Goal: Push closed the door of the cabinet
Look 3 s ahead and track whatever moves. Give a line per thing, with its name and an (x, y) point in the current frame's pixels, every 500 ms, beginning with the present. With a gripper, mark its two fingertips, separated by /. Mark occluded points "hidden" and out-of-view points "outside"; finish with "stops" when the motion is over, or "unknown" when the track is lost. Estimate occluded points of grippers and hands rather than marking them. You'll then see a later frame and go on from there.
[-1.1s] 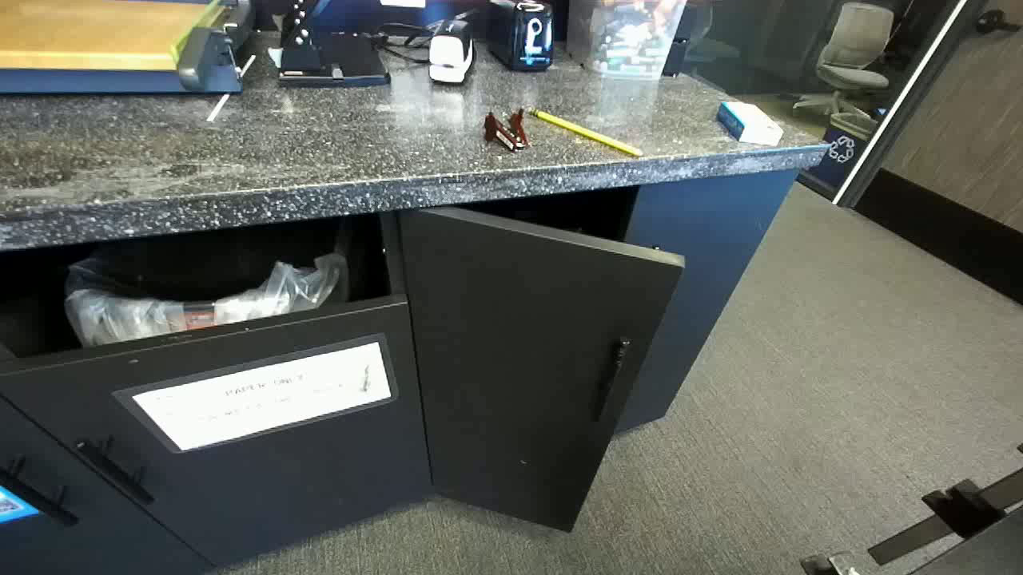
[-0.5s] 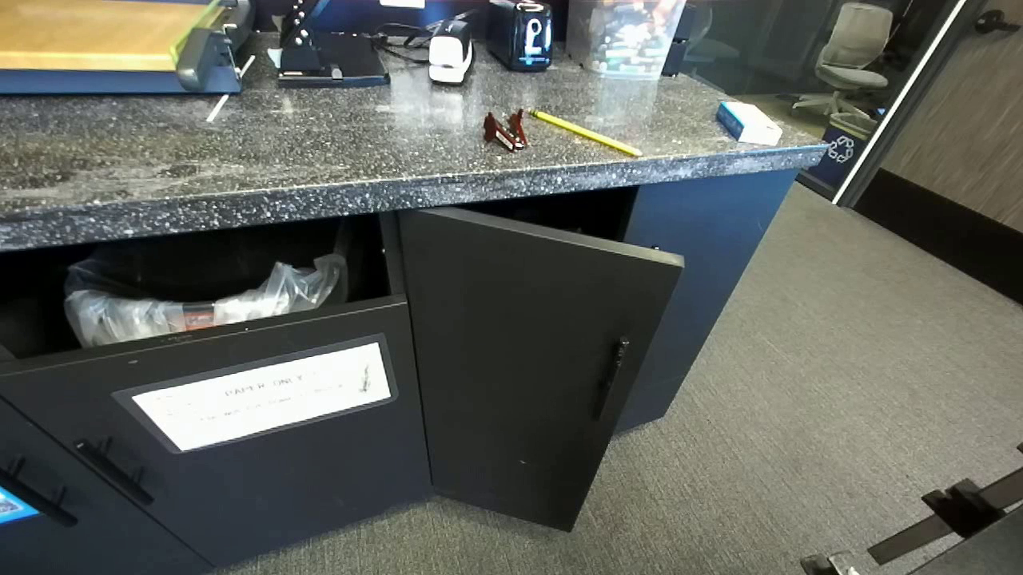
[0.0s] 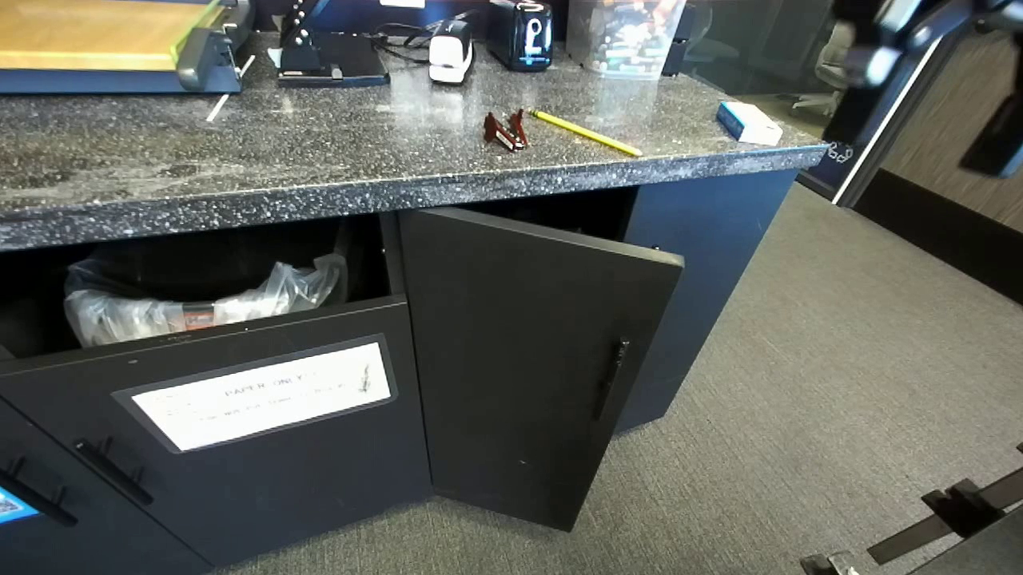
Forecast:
black cabinet door with handle: (527, 359) (527, 359) (527, 359) (522, 351) (514, 337) (507, 326) (507, 326)
gripper: (981, 168)/(852, 143) (767, 310)/(666, 293) (700, 317)/(615, 301) (701, 284)/(624, 274) (696, 238)/(624, 234) (689, 240)/(623, 241) (669, 222)/(589, 220)

